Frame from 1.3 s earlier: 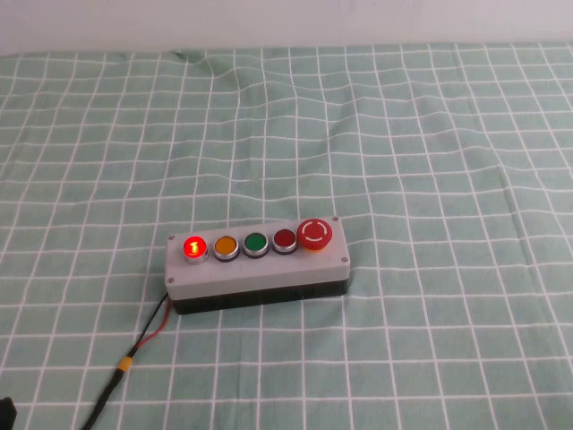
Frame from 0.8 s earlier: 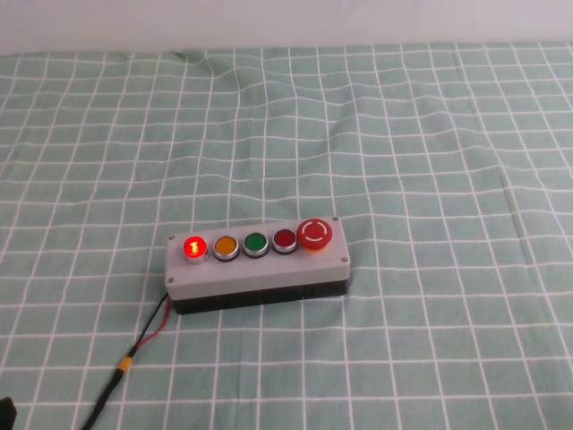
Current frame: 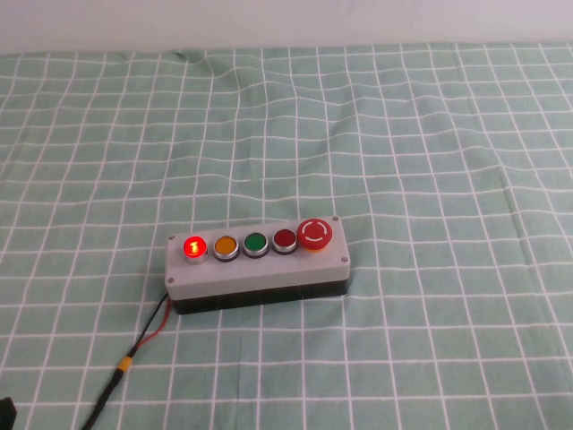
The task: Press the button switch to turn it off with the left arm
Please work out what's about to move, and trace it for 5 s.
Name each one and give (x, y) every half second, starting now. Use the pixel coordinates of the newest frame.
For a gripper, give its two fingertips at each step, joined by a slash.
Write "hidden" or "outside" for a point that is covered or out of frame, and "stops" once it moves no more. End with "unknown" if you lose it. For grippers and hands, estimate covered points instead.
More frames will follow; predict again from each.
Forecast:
robot's left gripper: (3, 411)/(3, 411) outside outside outside outside outside (7, 205)/(7, 205) (102, 215)/(102, 215) (183, 221)/(183, 221) (190, 236)/(190, 236) (194, 250)/(194, 250)

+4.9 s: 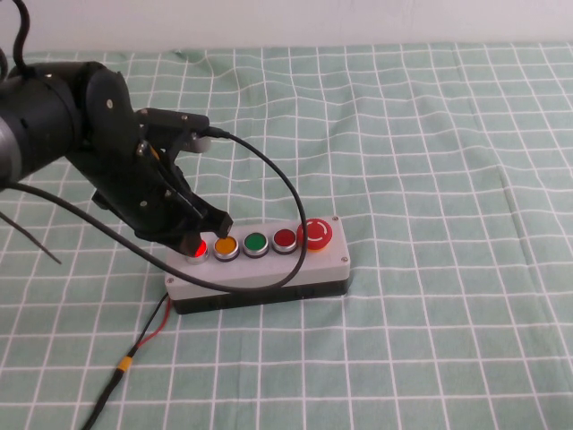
robot's left gripper: (194, 249)/(194, 249) (186, 248)/(186, 248) (157, 170)/(157, 170) (60, 267)/(60, 267) outside outside (0, 347)/(0, 347) outside (25, 407)/(25, 407) (27, 414)/(27, 414) (27, 414)/(27, 414)

